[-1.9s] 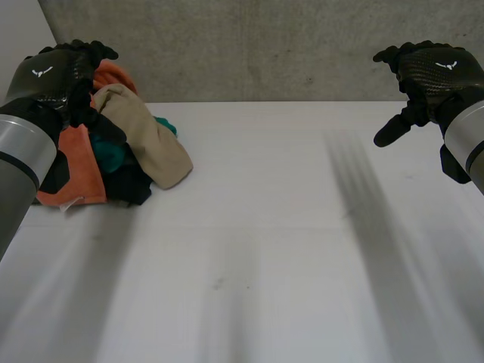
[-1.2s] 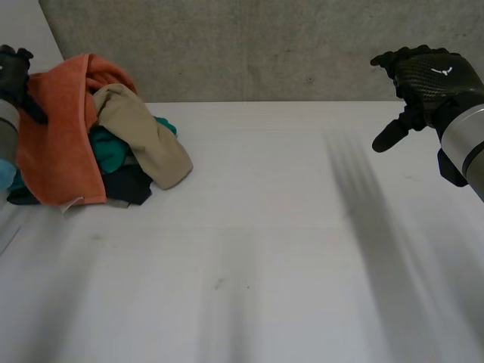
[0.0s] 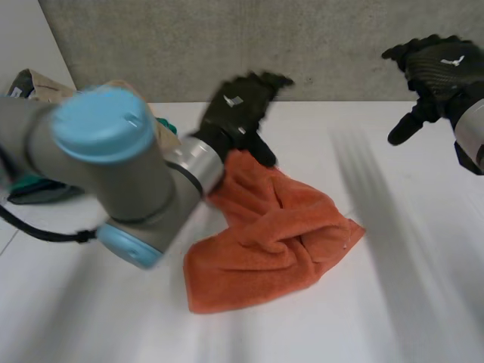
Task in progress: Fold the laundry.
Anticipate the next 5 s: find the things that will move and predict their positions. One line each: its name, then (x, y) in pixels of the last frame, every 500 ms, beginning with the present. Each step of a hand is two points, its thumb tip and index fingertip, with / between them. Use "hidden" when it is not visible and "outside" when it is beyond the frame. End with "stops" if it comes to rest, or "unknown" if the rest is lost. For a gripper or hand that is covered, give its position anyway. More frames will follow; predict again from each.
orange towel: (263, 231) (263, 231) (263, 231) (263, 231) (266, 229) (269, 226) (275, 225) (296, 229) (307, 228) (306, 209) (303, 194)
beige trousers: (102, 123) (102, 123) (51, 116) (85, 119) stops
green garment: (97, 151) (97, 151) (67, 136) (57, 154) stops
dark garment: (91, 184) (91, 184) (54, 174) (68, 178) stops
left robot hand: (272, 163)/(291, 82) (154, 170)/(172, 117) (103, 168)/(103, 126) (133, 160)/(147, 98) (201, 192)/(218, 124) (270, 223)/(288, 151) (309, 242)/(330, 169) (230, 215)/(256, 154) (200, 204)/(227, 147) (213, 220)/(237, 160) (203, 188)/(218, 144)
right robot hand: (391, 141)/(383, 55) (338, 224)/(308, 157) (337, 231)/(307, 166) (352, 225)/(321, 158) (346, 202)/(320, 142) (340, 178)/(318, 126) (334, 180)/(315, 129) (329, 283)/(303, 208) (327, 309)/(309, 260) (318, 223)/(306, 198) (341, 160)/(327, 138)

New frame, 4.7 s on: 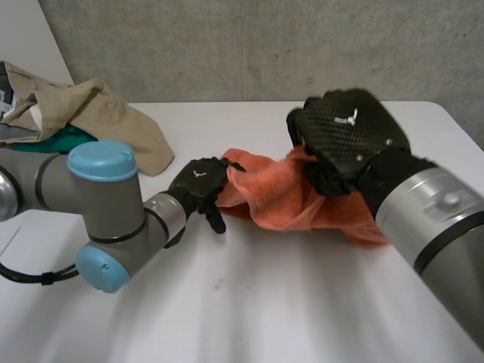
orange towel: (304, 197) (303, 193) (274, 142) (250, 108) (278, 171) (278, 178) (278, 178) (275, 177) (272, 172) (269, 167) (266, 161)
left robot hand: (221, 231)/(244, 169) (191, 160)/(200, 127) (158, 96)/(161, 79) (146, 107)/(153, 86) (159, 171)/(169, 149) (156, 175)/(166, 152) (154, 184)/(164, 159) (148, 179)/(158, 155) (143, 172)/(151, 149) (138, 164)/(145, 142) (134, 159)/(140, 138)
right robot hand: (312, 172)/(298, 147) (360, 152)/(347, 132) (388, 108)/(376, 88) (380, 115)/(372, 90) (377, 191)/(367, 163) (383, 188)/(355, 152) (343, 202)/(312, 173) (349, 183)/(333, 166) (384, 165)/(370, 149) (419, 147)/(408, 132) (445, 134)/(436, 120)

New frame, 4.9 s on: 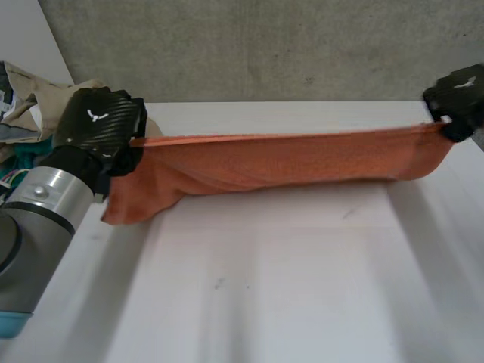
orange towel: (266, 163) (264, 152) (261, 141) (268, 177) (269, 178) (274, 186) (283, 199) (292, 212) (293, 215) (293, 215) (303, 216)
left robot hand: (134, 159)/(140, 138) (135, 161)/(142, 141) (137, 163)/(144, 144) (141, 221)/(148, 203) (120, 214)/(129, 195) (122, 207)/(135, 179) (138, 198)/(158, 156) (154, 190)/(180, 134) (162, 196)/(189, 132) (168, 205)/(195, 135) (167, 212)/(194, 140)
right robot hand: (448, 133)/(438, 119) (436, 137)/(428, 123) (425, 141)/(418, 127) (417, 197)/(410, 181) (435, 210)/(425, 196) (443, 216)/(429, 193) (446, 217)/(426, 179) (449, 218)/(423, 165) (454, 225)/(428, 172) (460, 233)/(436, 184) (453, 220)/(445, 205)

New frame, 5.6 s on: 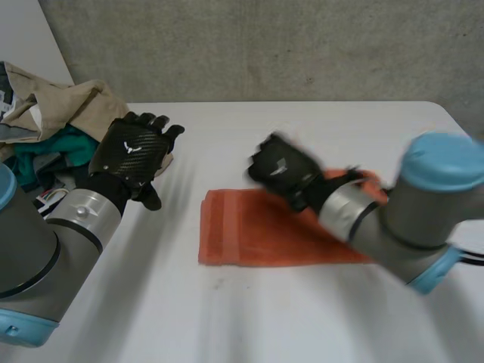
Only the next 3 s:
orange towel: (291, 216) (289, 223) (292, 225) (258, 231) stops
left robot hand: (156, 207)/(181, 129) (160, 210)/(186, 133) (176, 213)/(204, 135) (174, 212)/(204, 131) (211, 206)/(248, 126) (247, 201)/(292, 120) (269, 197)/(318, 117)
right robot hand: (283, 198)/(259, 181) (309, 226)/(270, 175) (364, 240)/(344, 215) (235, 268)/(209, 243) (267, 270)/(243, 229) (298, 271)/(276, 214) (318, 272)/(296, 206)

